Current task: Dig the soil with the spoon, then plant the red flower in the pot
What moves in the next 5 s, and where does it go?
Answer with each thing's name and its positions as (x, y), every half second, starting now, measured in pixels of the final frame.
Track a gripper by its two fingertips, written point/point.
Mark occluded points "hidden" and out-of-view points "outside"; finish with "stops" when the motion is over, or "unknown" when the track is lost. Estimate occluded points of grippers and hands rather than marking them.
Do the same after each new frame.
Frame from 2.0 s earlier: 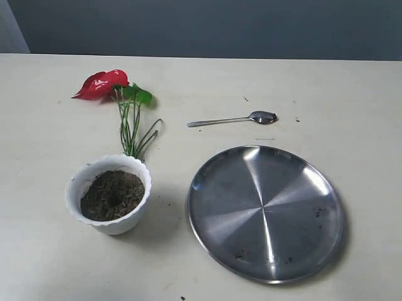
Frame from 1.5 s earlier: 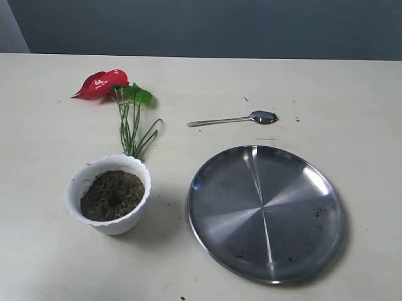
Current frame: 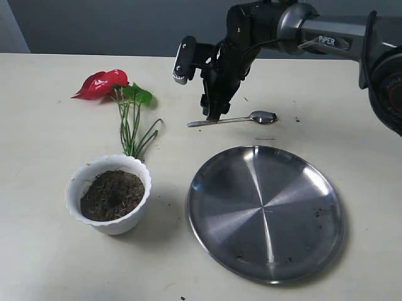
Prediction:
metal spoon: (239, 119) (239, 119) (239, 119) (239, 119) (239, 119) (239, 119) (240, 136) (221, 107) (203, 77) (170, 61) (128, 55)
robot's right gripper: (209, 115)/(215, 89) (207, 112)/(214, 89) (206, 127)/(212, 104) (205, 125)/(211, 102) (203, 130)/(210, 107) (205, 136)/(211, 115) (207, 135)/(208, 132) (202, 118)/(203, 115) (176, 65)/(178, 62) (138, 2)/outside outside

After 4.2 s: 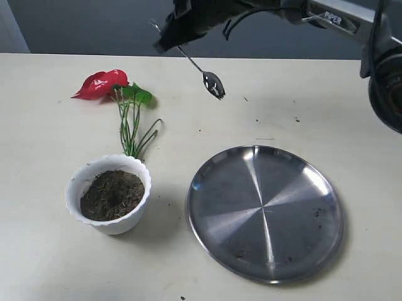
metal spoon: (195, 65) (153, 59) (116, 53) (108, 46) (125, 38) (104, 83) (155, 82) (211, 55) (224, 28) (178, 67) (143, 100)
robot's right gripper: (162, 30)/(165, 28) outside outside outside outside (45, 19)/(50, 16) outside outside outside (172, 16)/(178, 14) (124, 52)/(129, 48)

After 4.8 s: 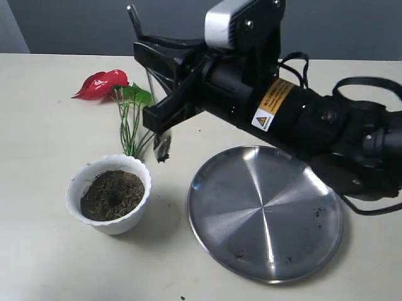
metal spoon: (151, 91) (131, 114) (115, 133) (113, 138) (112, 139) (108, 129) (106, 131) (104, 124) (100, 119) (98, 124) (98, 133)
robot's right gripper: (137, 45)/(143, 42) (101, 68)/(106, 64) (104, 105)/(108, 102) (85, 89)/(89, 86) (92, 105)/(96, 102) (80, 72)/(85, 68) (90, 108)/(95, 105) (78, 71)/(83, 68) (89, 107)/(93, 103) (74, 68)/(78, 64) (79, 102)/(84, 99)

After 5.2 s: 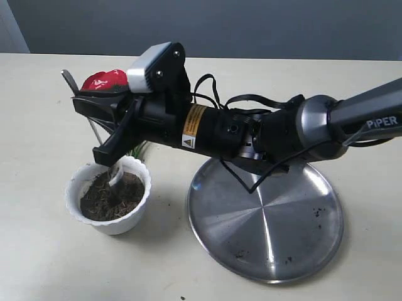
metal spoon: (98, 136) (163, 122) (235, 136) (282, 188) (280, 204) (279, 216) stops
red flower with green stems: (121, 105) (121, 105) (121, 105) (121, 105) (121, 105) (121, 105) (121, 105) (121, 105) (121, 107) (115, 114) (104, 50)
robot's right gripper: (76, 98)/(80, 95) (105, 34)/(110, 31) (219, 96)/(223, 93) (251, 152)/(255, 150) (246, 176)/(249, 173) (243, 183)/(254, 175) (185, 105)/(215, 100) (117, 105)/(147, 104) (114, 125)/(146, 124) (127, 122)/(130, 122) (105, 51)/(109, 51)

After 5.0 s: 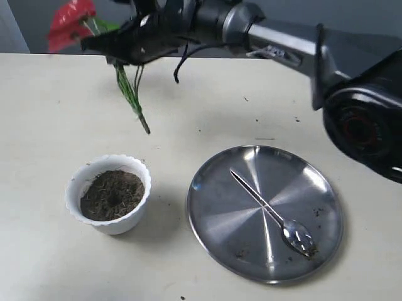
red flower with green stems: (104, 50) (117, 13) (45, 54) (52, 73) (58, 88) (58, 100) (59, 110) (63, 112) stops
white pot of soil: (109, 194) (109, 194) (109, 194) (109, 194) (109, 194) (108, 200) (107, 205) stops
robot's right gripper: (105, 51)/(109, 51) outside (44, 73)/(49, 71) (59, 103)/(63, 101) (74, 115)/(78, 113) (78, 140)/(81, 138) (78, 152)/(81, 150) (80, 155)/(83, 152) (83, 161)/(86, 158) (85, 163)/(88, 161) (85, 165)/(88, 163)

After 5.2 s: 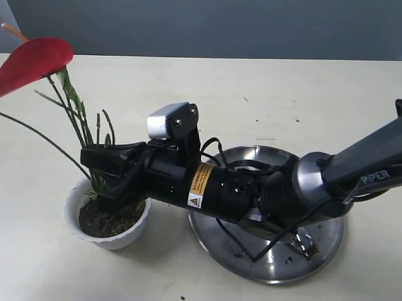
red flower with green stems: (62, 112) (62, 112) (62, 112) (62, 112) (68, 112) (70, 110) (77, 108) (74, 111) (71, 113) (68, 116) (68, 117)
robot's right gripper: (84, 167)/(87, 165) (85, 168)/(88, 166) (85, 168)/(88, 166) (85, 168)/(88, 166) (92, 194)/(111, 184) (91, 192)/(111, 181) (94, 194)/(114, 183) (96, 192)/(116, 180) (110, 185)/(110, 185) (77, 145)/(116, 126) (61, 125)/(100, 107)

